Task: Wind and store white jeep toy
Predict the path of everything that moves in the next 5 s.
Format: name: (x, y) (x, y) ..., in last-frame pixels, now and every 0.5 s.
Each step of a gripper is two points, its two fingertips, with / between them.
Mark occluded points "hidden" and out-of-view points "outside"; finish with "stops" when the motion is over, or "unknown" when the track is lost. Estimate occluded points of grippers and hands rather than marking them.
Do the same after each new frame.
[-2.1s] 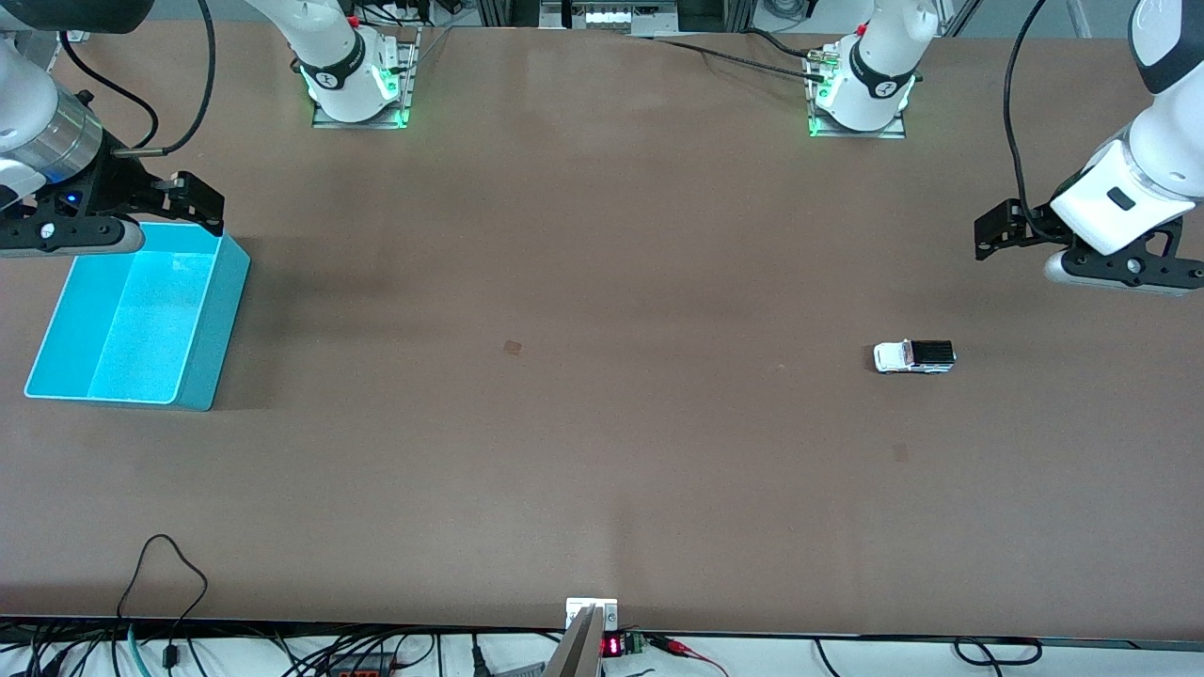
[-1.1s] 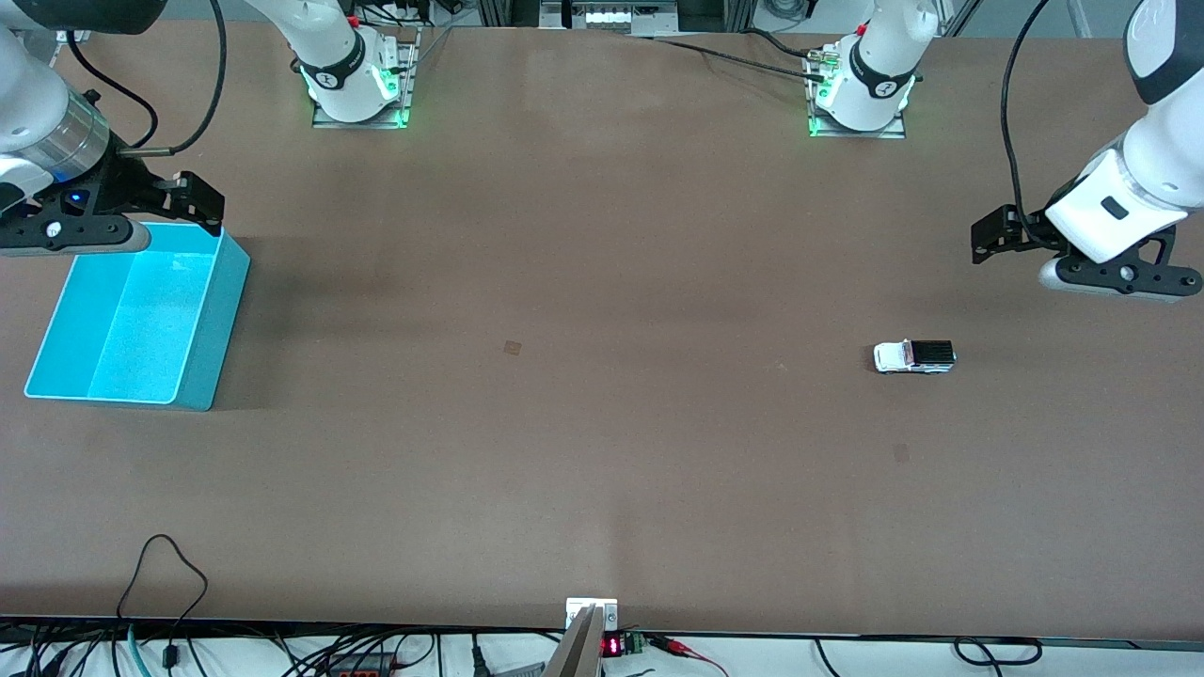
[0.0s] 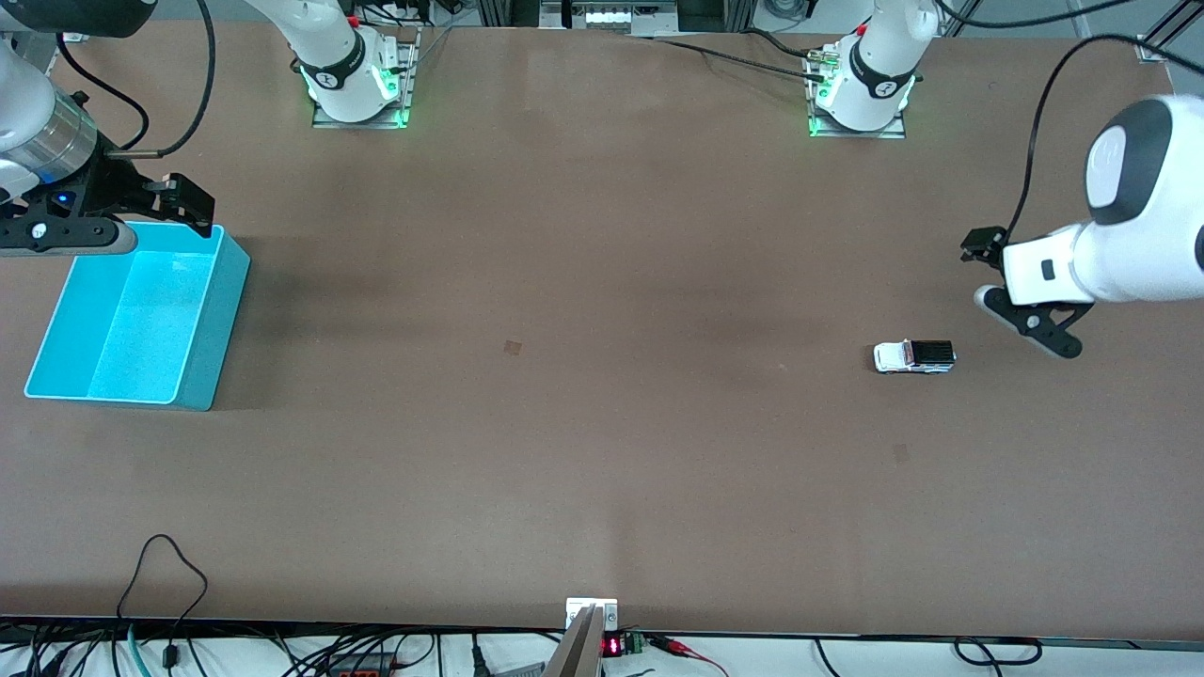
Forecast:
white toy jeep with black roof: (914, 355) (914, 355) (914, 355) (914, 355) (904, 354) (886, 353) (890, 353) (917, 354) (944, 355) (965, 354) (975, 354)
robot's left gripper: (968, 254)/(1021, 288) (947, 303)/(975, 351) (918, 325)/(932, 372) (914, 331)/(924, 374) (914, 341)/(917, 366) (893, 346)/(893, 372) (880, 339)/(879, 364) (900, 340)/(902, 365) (956, 339)/(959, 364) (967, 340)/(969, 365) (977, 340)/(979, 366)
robot's right gripper: (126, 232)/(205, 231) (125, 232)/(204, 231) (126, 233)/(205, 232) (101, 234)/(179, 235) (97, 237)/(175, 237) (103, 237)/(180, 237) stops

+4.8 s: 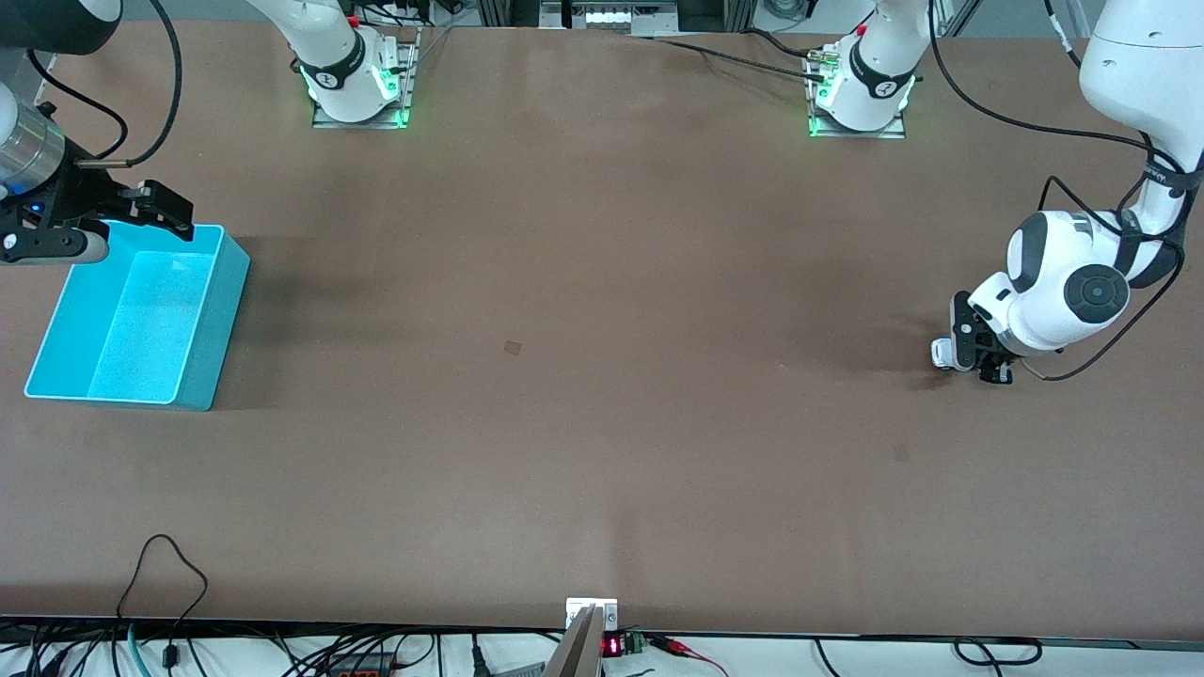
white toy jeep with black roof: (973, 354) (980, 354) (973, 353) (965, 352) (899, 347) (831, 343) (721, 334) (608, 326) (497, 318) (408, 311) (360, 308)
robot's left gripper: (974, 340)/(976, 365) (984, 341)/(985, 366) (981, 329)/(983, 373) (1003, 319)/(1005, 368) (1032, 299)/(1048, 352) (1029, 293)/(1074, 342) (1017, 282)/(1087, 309) (1008, 282)/(1084, 288) (1003, 250)/(1078, 256) stops
robot's right gripper: (110, 235)/(187, 234) (110, 234)/(187, 233) (111, 232)/(188, 231) (112, 232)/(188, 231) (111, 231)/(188, 230) (111, 231)/(188, 230) (111, 231)/(188, 230) (114, 232)/(190, 230) (121, 234)/(195, 231) (144, 253)/(214, 238) (208, 277)/(254, 235)

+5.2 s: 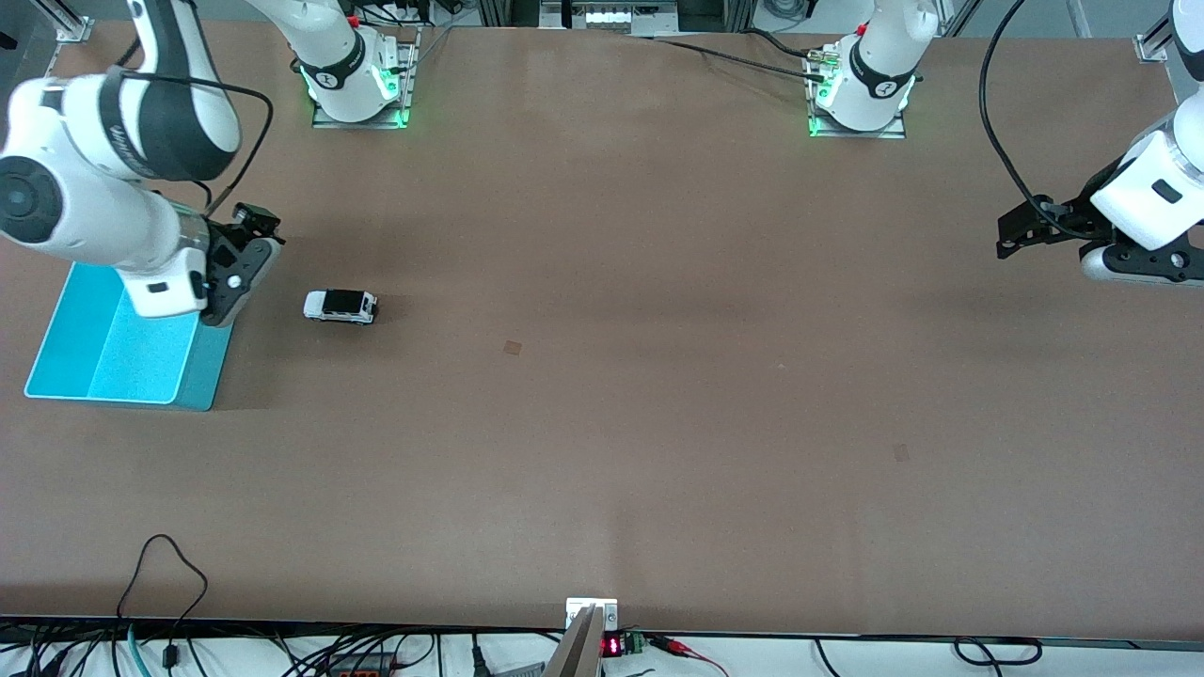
white toy jeep with black roof: (340, 307) (340, 307) (340, 307) (338, 307) (336, 307) (314, 311) (260, 321) (201, 314) (158, 302) (156, 294) (166, 295)
robot's right gripper: (239, 288)/(275, 241) (299, 308)/(318, 258) (318, 320)/(331, 273) (322, 327)/(337, 283) (323, 322)/(336, 285) (317, 325)/(327, 302) (248, 331)/(270, 310) (178, 315)/(208, 302) (129, 301)/(160, 295) (139, 293)/(166, 292) (153, 293)/(179, 292)

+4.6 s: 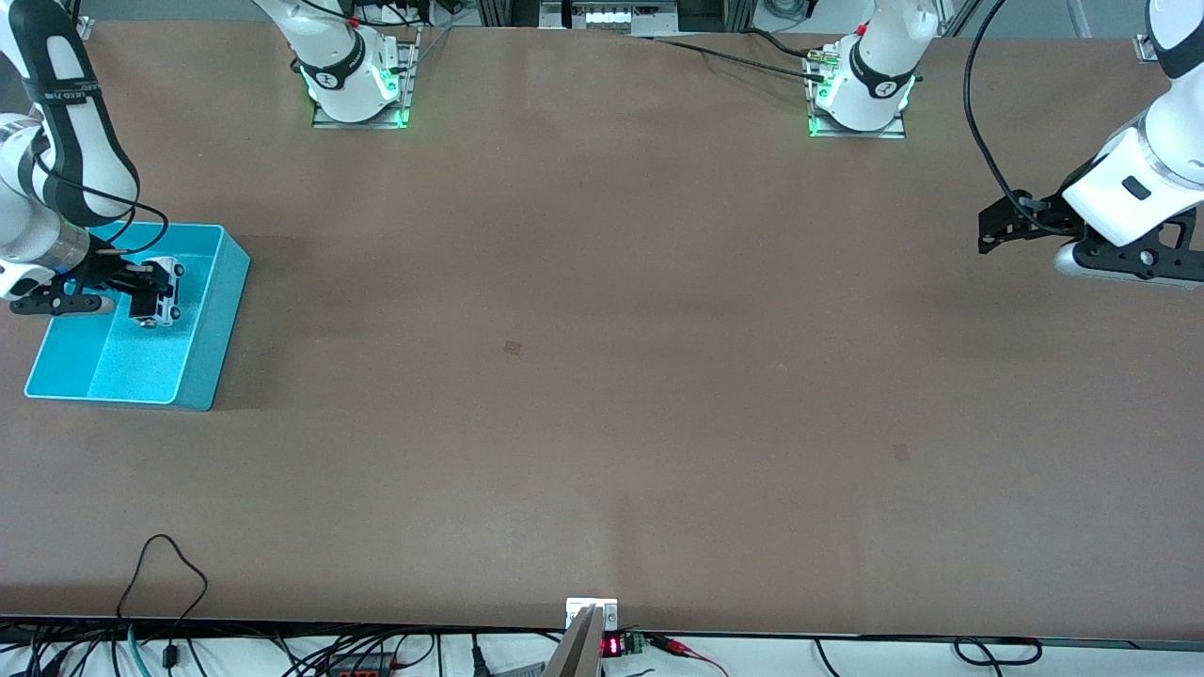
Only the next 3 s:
robot's right gripper: (141, 292)/(169, 291) (154, 292)/(180, 291) (125, 290)/(171, 287) (66, 291)/(126, 273) (100, 284)/(170, 269) (143, 253)/(213, 254) (164, 225)/(233, 226)

